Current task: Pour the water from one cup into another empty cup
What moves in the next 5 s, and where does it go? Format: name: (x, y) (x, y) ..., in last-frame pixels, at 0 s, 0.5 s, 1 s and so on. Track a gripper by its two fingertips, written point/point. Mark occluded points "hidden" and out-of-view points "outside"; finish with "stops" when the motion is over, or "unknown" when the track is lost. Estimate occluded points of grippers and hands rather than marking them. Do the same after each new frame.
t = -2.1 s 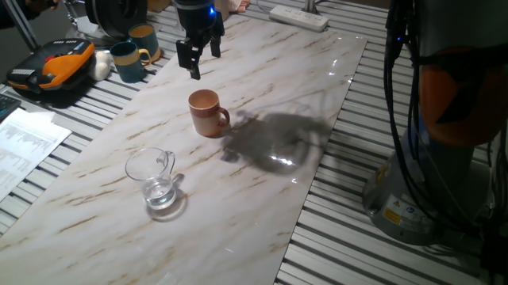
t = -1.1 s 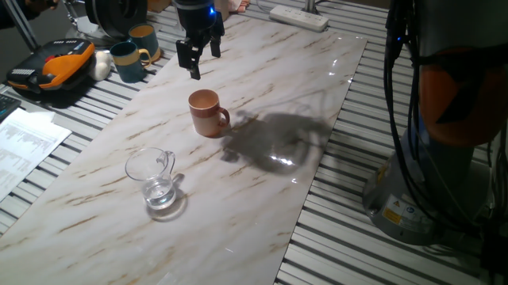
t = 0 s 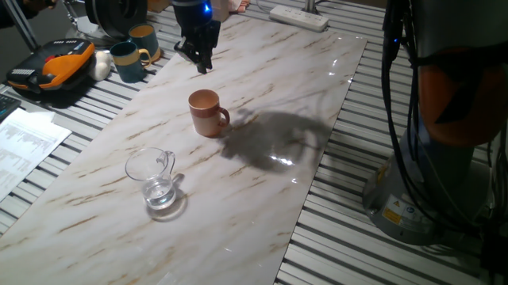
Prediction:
gripper: (201, 73)/(208, 67) (204, 70)/(204, 70) (203, 71)/(203, 71) (202, 72)/(204, 70) (203, 70)/(203, 70) (201, 71)/(202, 70) (200, 71)/(200, 71) (199, 72)/(201, 71) (196, 76)/(202, 70) (197, 75)/(198, 74) (193, 75)/(193, 75)

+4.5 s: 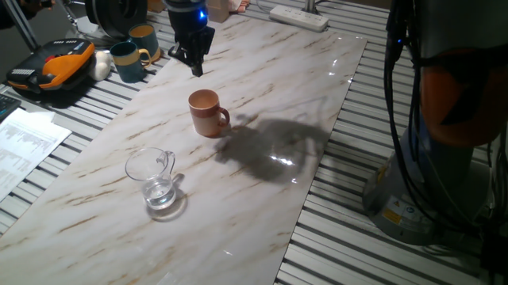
gripper: (197, 75)/(198, 74) (193, 75)/(193, 75) (189, 78)/(189, 78) (186, 85)/(187, 84) (179, 89)/(188, 86) (183, 90)/(184, 90) (184, 95)/(184, 95) (184, 102)/(184, 102) (183, 108)/(183, 108) (182, 112)/(182, 112) (181, 115)/(181, 115)

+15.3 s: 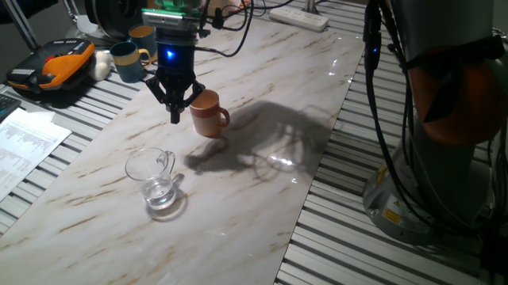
gripper: (175, 122)/(175, 122) (174, 126)/(174, 126) (173, 131)/(173, 131) (172, 135)/(172, 135) (170, 141)/(170, 141) (173, 145)/(173, 145) (173, 143)/(174, 143) (169, 144)/(175, 146) (164, 144)/(175, 148) stops

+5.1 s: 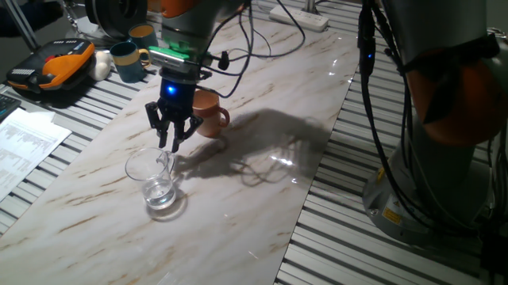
gripper: (162, 147)/(173, 151) (163, 148)/(169, 150) (164, 145)/(167, 146) (166, 144)/(166, 144) stops

